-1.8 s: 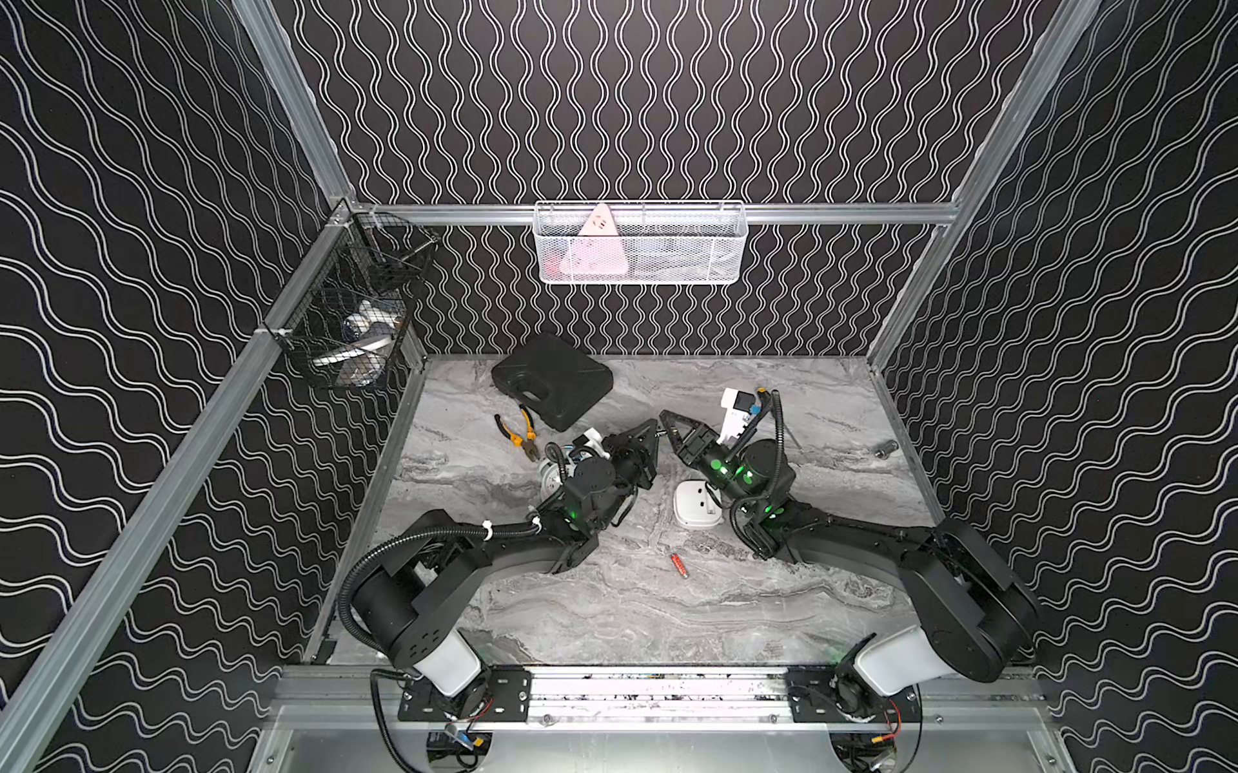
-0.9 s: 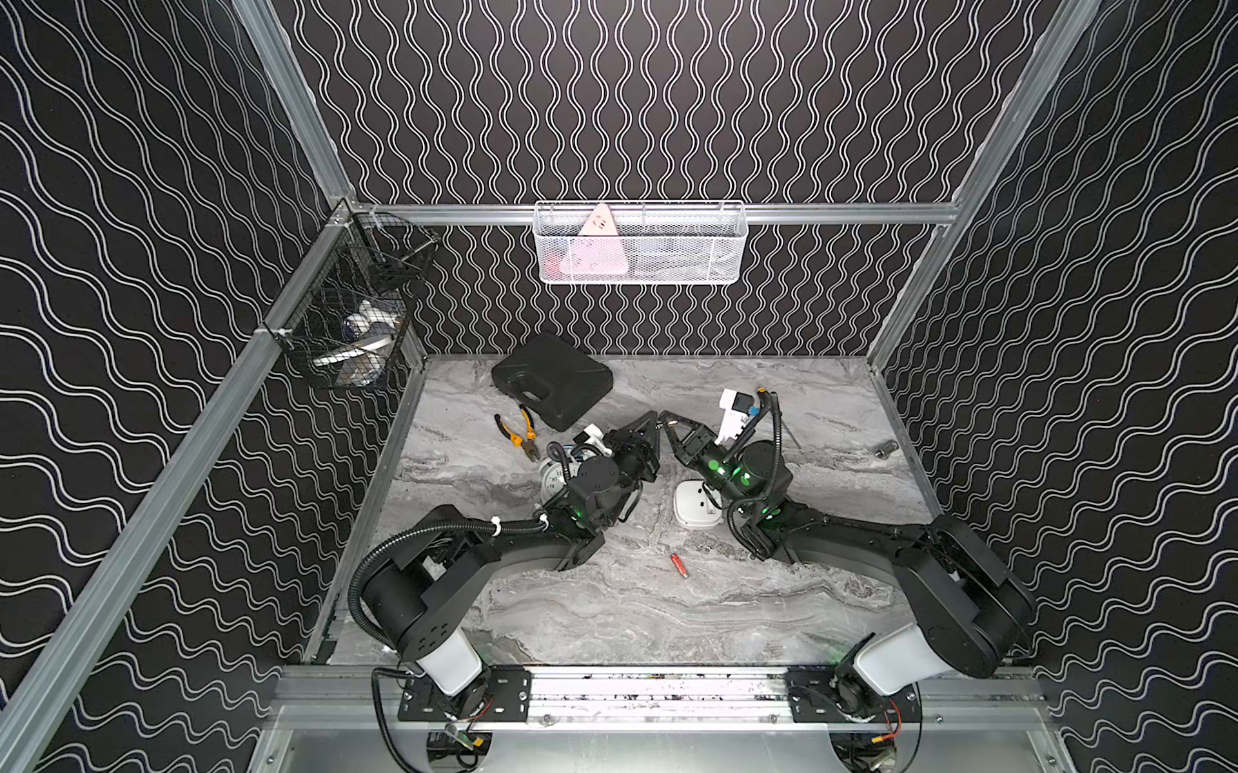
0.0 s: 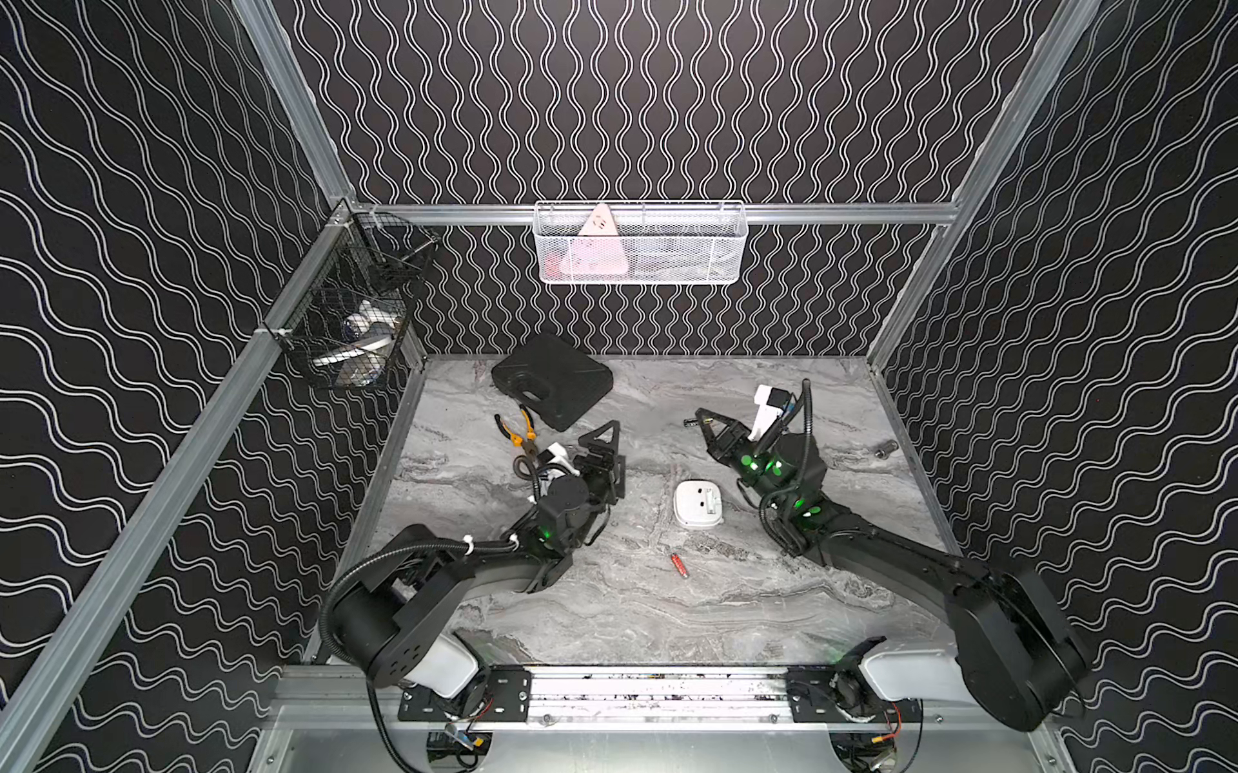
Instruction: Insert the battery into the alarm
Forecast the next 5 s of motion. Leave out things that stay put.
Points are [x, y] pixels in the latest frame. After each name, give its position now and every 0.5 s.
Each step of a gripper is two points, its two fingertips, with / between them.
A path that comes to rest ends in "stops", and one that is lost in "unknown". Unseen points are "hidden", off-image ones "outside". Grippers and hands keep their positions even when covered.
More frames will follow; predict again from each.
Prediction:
black battery: [689, 421] [718, 462] [714, 491] [707, 495] stops
robot's left gripper: [622, 456]/[617, 423] [625, 474]/[663, 458] [646, 513]/[687, 509] [649, 513]/[686, 508] [653, 508]/[686, 503] [656, 507]/[685, 502] stops
robot's right gripper: [700, 411]/[702, 413] [718, 450]/[722, 451] [711, 482]/[715, 483] [705, 484]/[709, 485] [698, 491]/[707, 491] [702, 481]/[717, 482] [709, 487]/[710, 487] [709, 492]/[711, 493] [706, 485]/[708, 485] [704, 492]/[706, 492] [702, 497]/[703, 497]

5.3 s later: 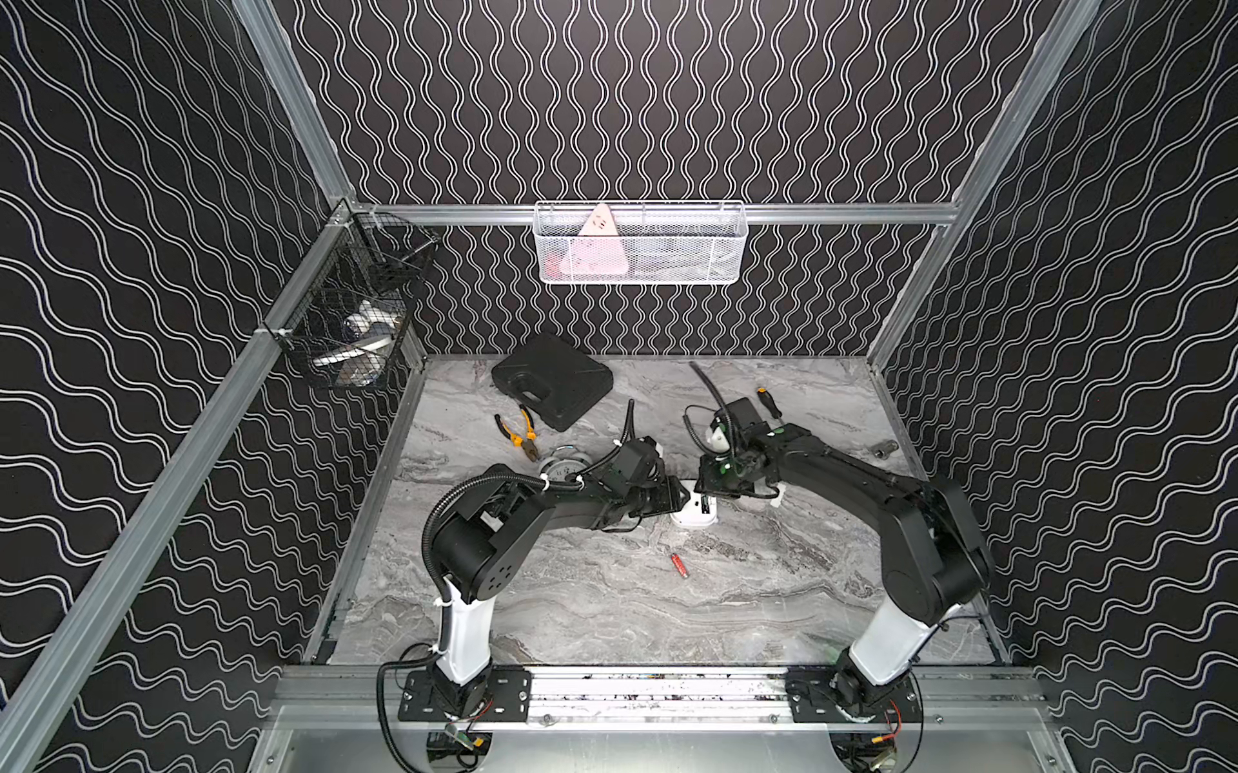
white battery cover: [778, 495] [778, 495] [777, 496] [776, 496] [767, 485] [757, 471] [750, 462] [750, 462] [750, 461] [757, 444] [754, 435]
robot's left gripper: [666, 506]/[686, 502] [649, 504]/[688, 498] [642, 499]/[684, 494] [641, 500]/[683, 496] [657, 494]/[697, 492] [716, 470]/[743, 470] [740, 470]/[758, 469] [748, 471]/[759, 470] [751, 471]/[753, 471] [728, 465]/[730, 465] [703, 449]/[704, 450]
robot's right gripper: [698, 489]/[707, 490] [771, 479]/[783, 485] [775, 486]/[780, 488] [774, 489]/[775, 490] [772, 472]/[772, 472] [756, 461]/[756, 461] [755, 454]/[755, 455] [754, 455]/[754, 455] [754, 454]/[754, 455] [762, 435]/[776, 449] [762, 425]/[771, 441]

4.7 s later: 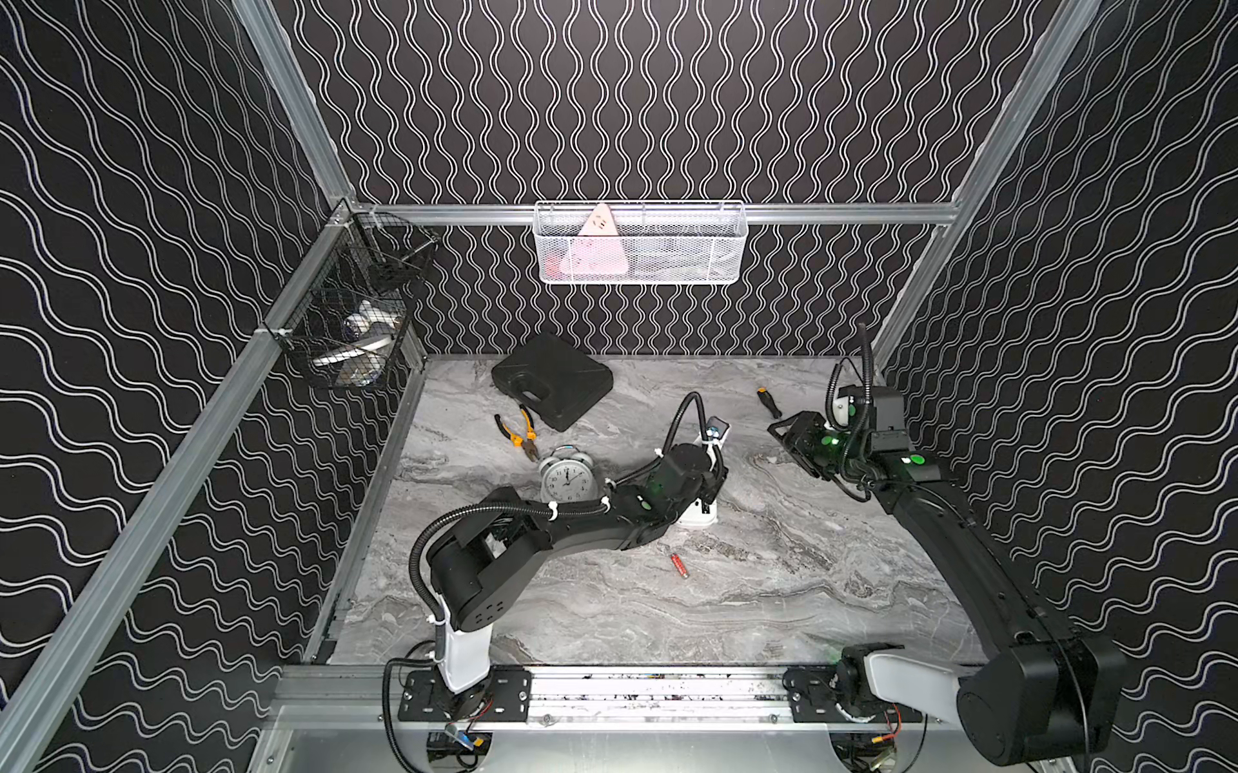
white battery cover: [762, 433] [749, 437] [739, 440] [736, 439] [736, 435] [734, 433] [717, 450] [704, 450] [704, 450] [703, 449] [696, 442]
robot's left gripper: [715, 450]/[716, 451] [714, 447]/[715, 449] [728, 448]/[729, 449] [725, 445]/[726, 446] [716, 439]/[736, 464] [664, 437]/[709, 471] [689, 454]/[703, 452] [703, 457]/[707, 453] [701, 455]/[703, 453] [701, 453]/[701, 453] [692, 446]/[692, 445]
robot's right gripper: [770, 428]/[785, 444] [752, 425]/[760, 440] [749, 427]/[751, 433] [747, 430]/[747, 431] [749, 421]/[750, 421] [743, 420]/[744, 420] [724, 437]/[724, 437] [709, 438]/[709, 438] [708, 437]/[709, 438] [707, 436]/[709, 437] [714, 428]/[718, 433]

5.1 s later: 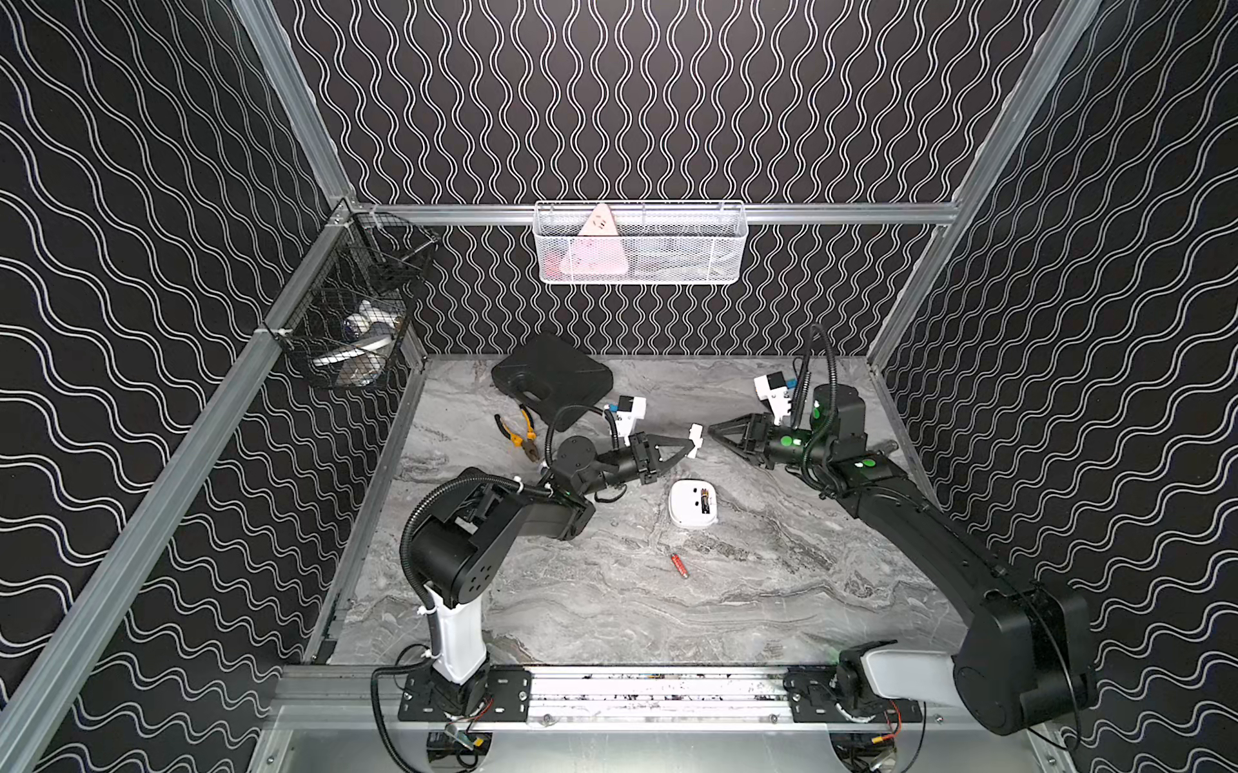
white battery cover: [694, 441] [693, 439] [693, 439] [691, 439] [691, 437] [694, 437] [704, 445] [719, 476] [713, 492] [708, 497] [704, 497]
robot's left gripper: [692, 444]/[692, 444] [690, 442]/[691, 441] [690, 442]/[690, 442] [690, 442]/[690, 442] [690, 442]/[690, 442] [687, 449]/[687, 439] [656, 457]/[667, 443] [647, 505]/[683, 502] [657, 508]/[685, 502] [663, 504]/[685, 497] [669, 505]/[685, 499]
robot's right gripper: [709, 430]/[713, 435] [699, 436]/[703, 440] [699, 438]/[699, 439] [696, 439]/[697, 440] [697, 439]/[697, 439] [698, 438]/[699, 438] [711, 442]/[711, 442] [728, 479]/[729, 479] [719, 493]/[719, 493] stops

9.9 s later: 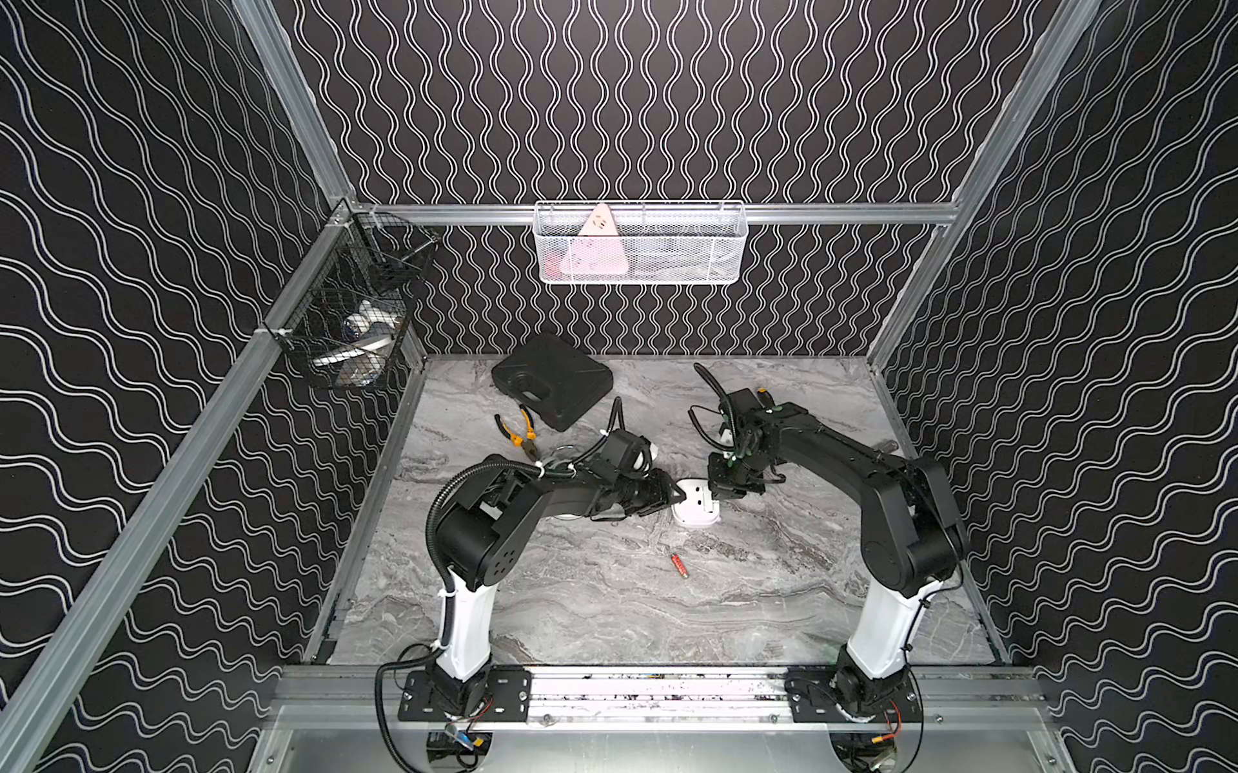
robot's right gripper: [713, 497]/[714, 497] [713, 496]/[714, 496] [715, 495]/[716, 495] [713, 496]/[714, 496] [713, 496]/[714, 496] [712, 497]/[713, 498] [710, 498]/[715, 498] [707, 496]/[721, 498] [711, 500]/[717, 501] [712, 490]/[729, 494] [718, 494]/[737, 509]

